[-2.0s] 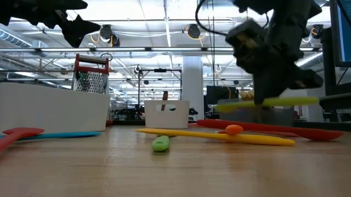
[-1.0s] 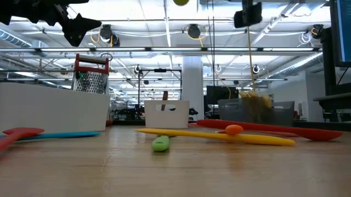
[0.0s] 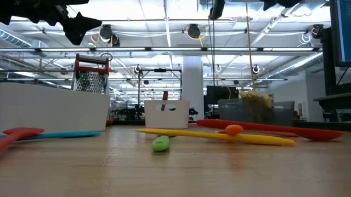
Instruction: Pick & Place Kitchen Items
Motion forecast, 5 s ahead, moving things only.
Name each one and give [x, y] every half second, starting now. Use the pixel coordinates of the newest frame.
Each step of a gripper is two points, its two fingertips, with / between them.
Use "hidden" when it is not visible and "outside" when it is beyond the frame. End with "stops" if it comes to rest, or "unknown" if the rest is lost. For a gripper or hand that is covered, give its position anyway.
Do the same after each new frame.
olive-green spoon: hidden [190, 13] [175, 28] [172, 62] [172, 73] [171, 85] [172, 103] [173, 108] stops
robot's left gripper: [102, 22]/[89, 1] [102, 22]/[89, 2] [106, 28]/[98, 11] [106, 29]/[99, 12] [107, 29]/[100, 13] [107, 29]/[100, 13] [107, 29]/[100, 13] [106, 30]/[100, 12] [106, 30]/[100, 11] [106, 30]/[100, 11] [107, 24]/[101, 5]
robot's right gripper: outside [190, 9]/[190, 11] [176, 23]/[176, 26] [172, 58]/[173, 59] [173, 76]/[174, 78] [171, 84]/[174, 88] [168, 78]/[171, 83] [162, 67]/[164, 74] [153, 31]/[155, 36] [166, 11]/[167, 12] [193, 14]/[193, 14]

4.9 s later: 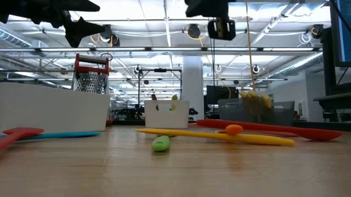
red spoon: [270, 129] [270, 129] [270, 129] [270, 129] [270, 129] [270, 129] [270, 129] [277, 129] [281, 130] [255, 87] [230, 44]
robot's left gripper: [107, 28]/[100, 9] [112, 14]/outside [126, 23]/outside [139, 5]/outside outside outside outside outside outside outside outside
robot's right gripper: [188, 11]/[188, 12] [234, 24]/[234, 24] [268, 52]/[268, 54] [296, 74]/[283, 81] [304, 99]/[286, 104] [295, 109]/[279, 112] [301, 124]/[285, 125] [303, 142]/[292, 141] [299, 140]/[296, 140] [281, 102]/[278, 103] [225, 43]/[223, 43]

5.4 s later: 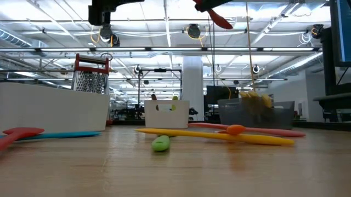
red spoon: [209, 10] [202, 9] [195, 8] [189, 7] [185, 7] [148, 50] [151, 60] [154, 69] [158, 79] [163, 89] [167, 97]
robot's left gripper: outside [149, 11]/outside [169, 11]/outside [173, 16]/outside [177, 3]/outside [152, 59]/[153, 57] [157, 74]/[159, 73] [161, 72]/[162, 70] [175, 84]/[176, 83] [174, 96]/[175, 94] [175, 96]/[179, 90]
robot's right gripper: [200, 11]/[199, 10] [196, 7]/[194, 6] [185, 9]/[183, 7] [186, 12]/[184, 10] [186, 12]/[183, 8] [192, 9]/[186, 4] [208, 25]/[203, 24] [215, 21]/[210, 20] [223, 24]/[217, 22] [232, 27]/[224, 25] [232, 28]/[224, 25]

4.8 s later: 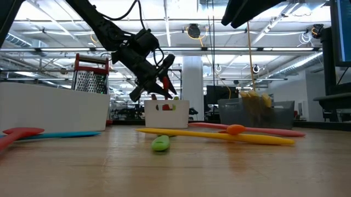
red spoon: [166, 95] [168, 99] [170, 104] [171, 107] stops
robot's left gripper: [174, 97]/[177, 93] [174, 98]/[182, 87] [179, 80]/[188, 61] [180, 32]/[184, 7] [174, 2]/outside [108, 17]/outside [3, 44]/[59, 26] [5, 73]/[62, 53] outside/[63, 67] outside/[38, 108] outside/[21, 161]
robot's right gripper: [232, 28]/[224, 25] [232, 27]/[224, 26] [232, 27]/[225, 26] [238, 32]/[230, 30] [239, 33]/[231, 31] [239, 33]/[231, 31] [239, 33]/[231, 31] [248, 13]/[238, 19] outside outside outside

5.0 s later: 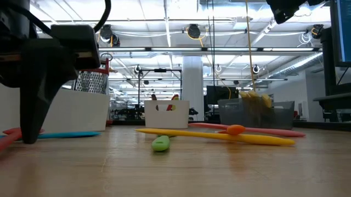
red spatula: [10, 138] [10, 138] [7, 138] [6, 137] [7, 137] [9, 137] [12, 136] [21, 133] [23, 134] [34, 134] [37, 134]
robot's left gripper: outside/[21, 161] outside/[18, 166] outside/[22, 166] outside outside outside outside [19, 132]/[19, 132] [15, 132]/[16, 132] [34, 131]/[37, 131] [34, 134]/[48, 131]

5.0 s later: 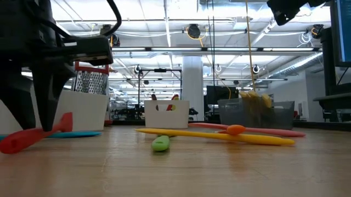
red spatula: [37, 134] [38, 137] [45, 131] [66, 90] [66, 47] [47, 21] [27, 41] [34, 71] [34, 77] [34, 82] [34, 85]
robot's left gripper: [34, 134]/[48, 131] [30, 149]/[47, 147] [43, 147]/[46, 146] [66, 108]/[67, 108] [76, 15]/[76, 15] outside [11, 31]/[12, 31] [6, 60]/[6, 60] [21, 72]/[21, 72] [14, 71]/[14, 71] [19, 79]/[19, 79]

